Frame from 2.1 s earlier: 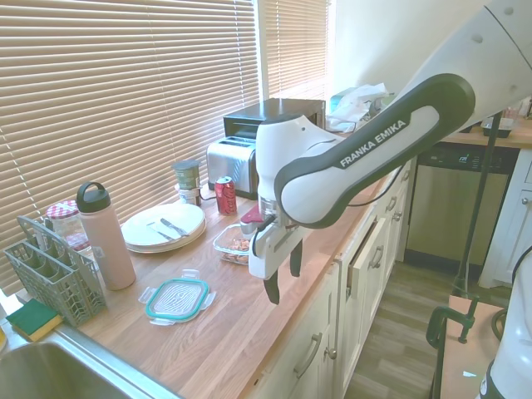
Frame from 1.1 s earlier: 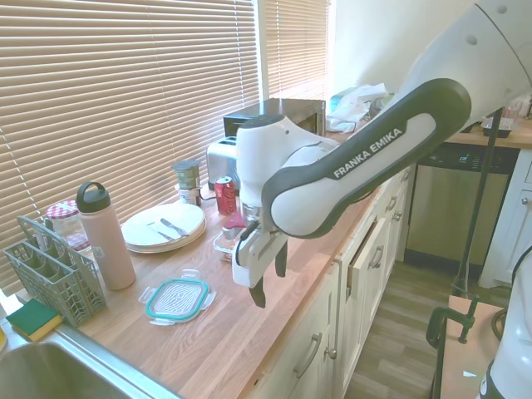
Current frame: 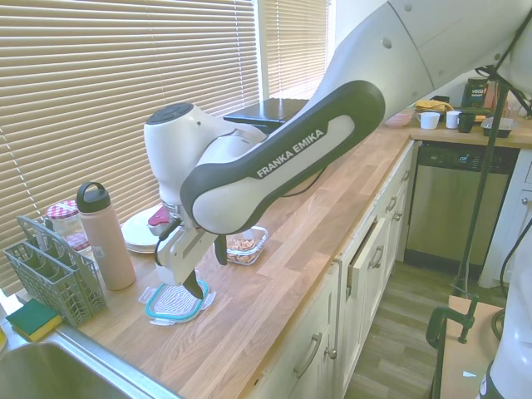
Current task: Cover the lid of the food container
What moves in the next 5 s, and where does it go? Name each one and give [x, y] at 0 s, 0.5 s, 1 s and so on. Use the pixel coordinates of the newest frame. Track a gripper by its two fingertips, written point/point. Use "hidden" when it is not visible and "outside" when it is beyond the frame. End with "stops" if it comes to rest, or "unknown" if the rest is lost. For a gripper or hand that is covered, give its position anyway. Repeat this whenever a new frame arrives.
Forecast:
clear container lid with teal rim: [177, 298] [177, 298] [177, 298] [177, 298] [177, 298] [178, 298] [179, 297] [181, 295] [186, 291] [191, 288] [198, 286]
robot gripper: [201, 298]/[224, 264] [180, 308]/[203, 272] [160, 313]/[185, 276] [156, 323]/[178, 284] [157, 333]/[177, 292] [160, 329]/[179, 289] [162, 325]/[181, 286] [167, 321]/[184, 284] [174, 315]/[188, 280] [179, 310]/[188, 284] [180, 304]/[184, 295]

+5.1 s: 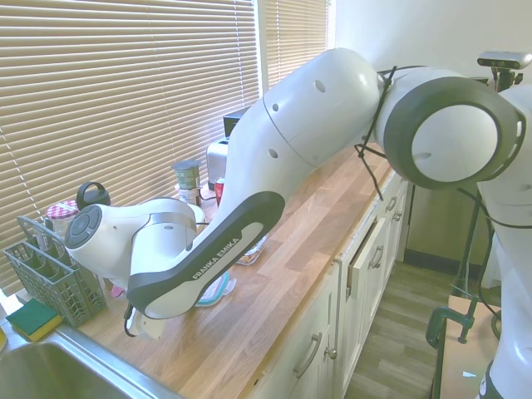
clear container lid with teal rim: [199, 286] [199, 281] [197, 273] [205, 260] [214, 248] [221, 243] [227, 238] [233, 234] [239, 229] [245, 224] [244, 224]
robot gripper: [180, 303]/[183, 298] [184, 288]/[187, 283] [188, 263]/[192, 257] [199, 245]/[204, 239] [209, 229]/[214, 223] [217, 223]/[221, 217] [225, 217]/[229, 212] [233, 211]/[236, 206] [241, 205]/[244, 200] [251, 199]/[254, 195] [253, 199]/[256, 195]

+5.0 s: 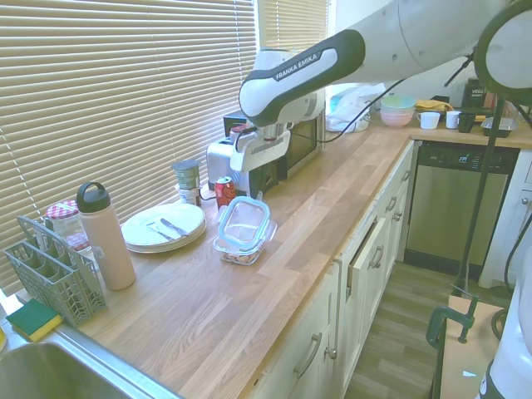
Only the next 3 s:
clear container lid with teal rim: [244, 224] [241, 227] [241, 229] [241, 232] stops
robot gripper: [253, 199]/[256, 195] [252, 204]/[256, 199] [255, 209]/[259, 205] [256, 216]/[261, 212] [255, 221]/[259, 217] stops

